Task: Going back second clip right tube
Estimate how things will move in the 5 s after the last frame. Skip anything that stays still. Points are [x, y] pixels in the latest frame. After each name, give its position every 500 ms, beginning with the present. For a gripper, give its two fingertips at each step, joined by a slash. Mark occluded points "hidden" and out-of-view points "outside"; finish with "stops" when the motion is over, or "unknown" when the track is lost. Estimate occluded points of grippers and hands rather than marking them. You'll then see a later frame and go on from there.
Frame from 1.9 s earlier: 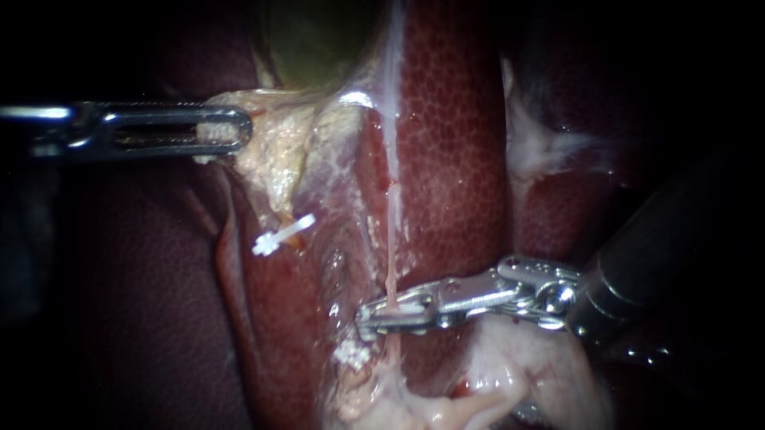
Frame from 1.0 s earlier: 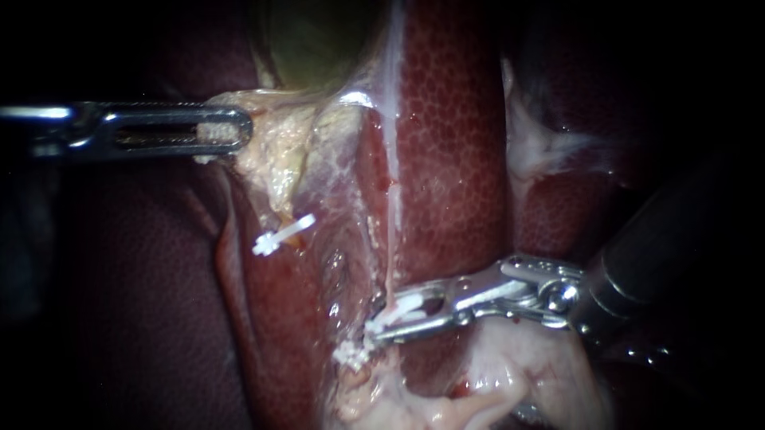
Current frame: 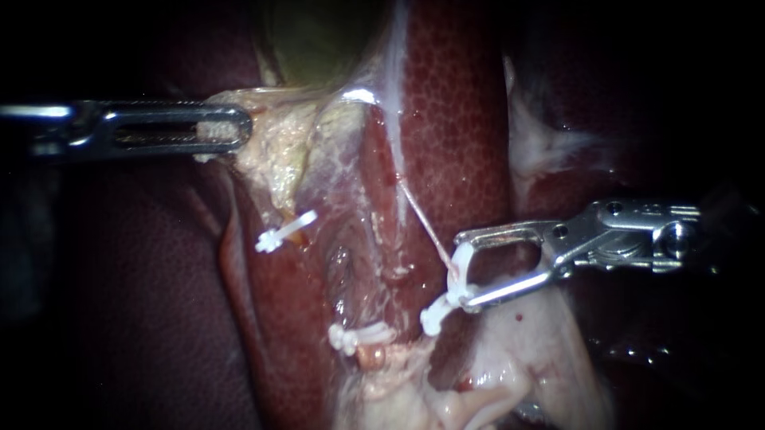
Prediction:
white surgical clip: [448, 290] [419, 293] [393, 304] [387, 312] [387, 319] [392, 327] [395, 332] [396, 337] [396, 339] [390, 342] [380, 348]
right gripper: [459, 238]/[461, 306] [430, 244]/[428, 308] [398, 260]/[395, 323] [386, 273]/[383, 335] [385, 282]/[381, 344] [392, 291]/[388, 351] [395, 297]/[393, 358] [396, 303]/[394, 364] [397, 307]/[394, 368] [390, 311]/[387, 373] [378, 317]/[374, 380]

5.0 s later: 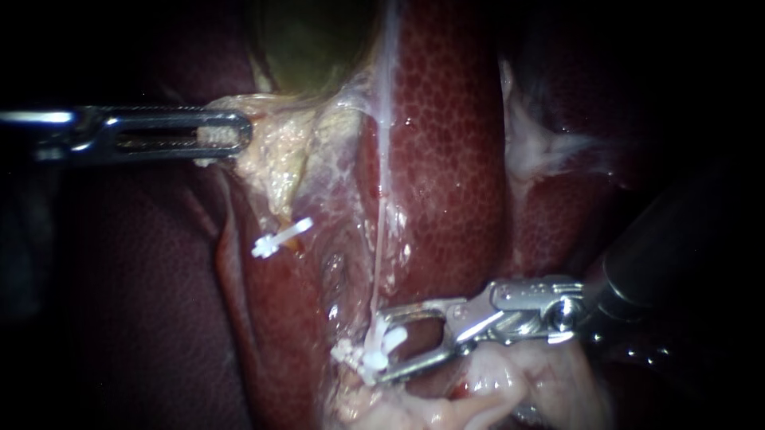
white surgical clip: [380, 348] [386, 348] [392, 348] [388, 349] [363, 349] [343, 343] [363, 329] [391, 323] stops
right gripper: [378, 317]/[374, 380] [383, 315]/[385, 378] [389, 313]/[395, 376] [383, 313]/[393, 376] [355, 314]/[367, 376] [342, 308]/[348, 368] [370, 299]/[368, 355] [402, 296]/[399, 350] [418, 290]/[420, 346] [418, 283]/[424, 341] [432, 250]/[441, 317]

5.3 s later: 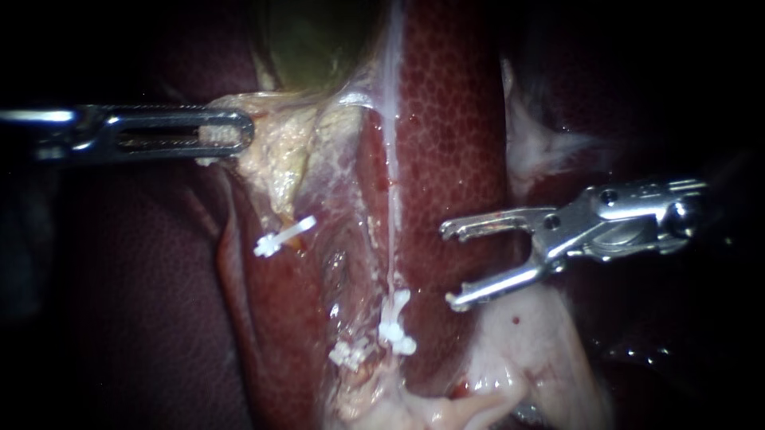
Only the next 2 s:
white surgical clip: [285, 236] [286, 236] [299, 239] [328, 246] [342, 248]
pale gallbladder neck tissue: [277, 152] [278, 152] [289, 156] [315, 168] [327, 174]
left gripper: [255, 131]/[250, 124] [256, 132]/[251, 125] [271, 139]/[267, 132] [307, 157]/[302, 149] [324, 165]/[320, 157]
right gripper: [441, 229]/[451, 302] [449, 220]/[459, 297] [454, 215]/[464, 294] stops

